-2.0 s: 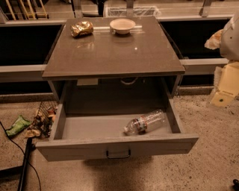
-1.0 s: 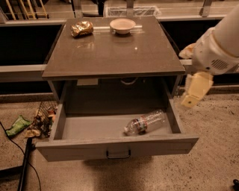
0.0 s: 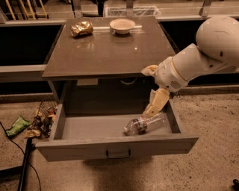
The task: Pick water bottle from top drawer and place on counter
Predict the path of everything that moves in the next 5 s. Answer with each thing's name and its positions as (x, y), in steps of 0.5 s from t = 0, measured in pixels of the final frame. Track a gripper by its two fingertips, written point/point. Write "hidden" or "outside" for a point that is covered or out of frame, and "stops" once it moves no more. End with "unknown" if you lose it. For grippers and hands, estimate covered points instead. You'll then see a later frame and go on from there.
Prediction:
clear plastic water bottle: (145, 123) (145, 123) (145, 123) (145, 123) (145, 123) (145, 123) (145, 123) (145, 123) (145, 122) (145, 121) (147, 117)
robot gripper: (142, 72)/(144, 116) (138, 82)/(143, 124) (137, 91)/(146, 131) (140, 92)/(148, 131) (142, 93)/(150, 130) (144, 95)/(151, 132) (143, 98)/(150, 134) (142, 103)/(148, 134) (142, 110)/(145, 131) (144, 113)/(145, 126) (146, 109)/(146, 122)

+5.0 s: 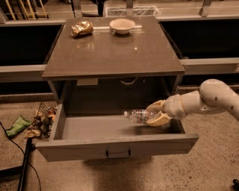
clear plastic water bottle: (147, 117) (145, 112) (145, 109) (144, 82) (142, 55) (141, 51) (140, 40) (139, 36) (143, 35) (148, 39) (152, 42)
robot gripper: (146, 109)/(146, 122) (146, 103)/(146, 118) (145, 100)/(145, 115) (144, 72)/(142, 89) (143, 44)/(140, 62) (142, 41)/(138, 58) (143, 31)/(137, 46) (142, 28)/(135, 40) (146, 28)/(138, 37) (150, 33)/(143, 40) (153, 36)/(145, 42)

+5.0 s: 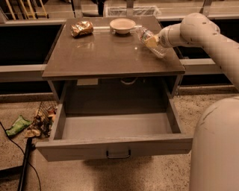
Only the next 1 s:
robot gripper: (153, 36)/(145, 42) (155, 35)/(144, 42) (156, 33)/(140, 44)

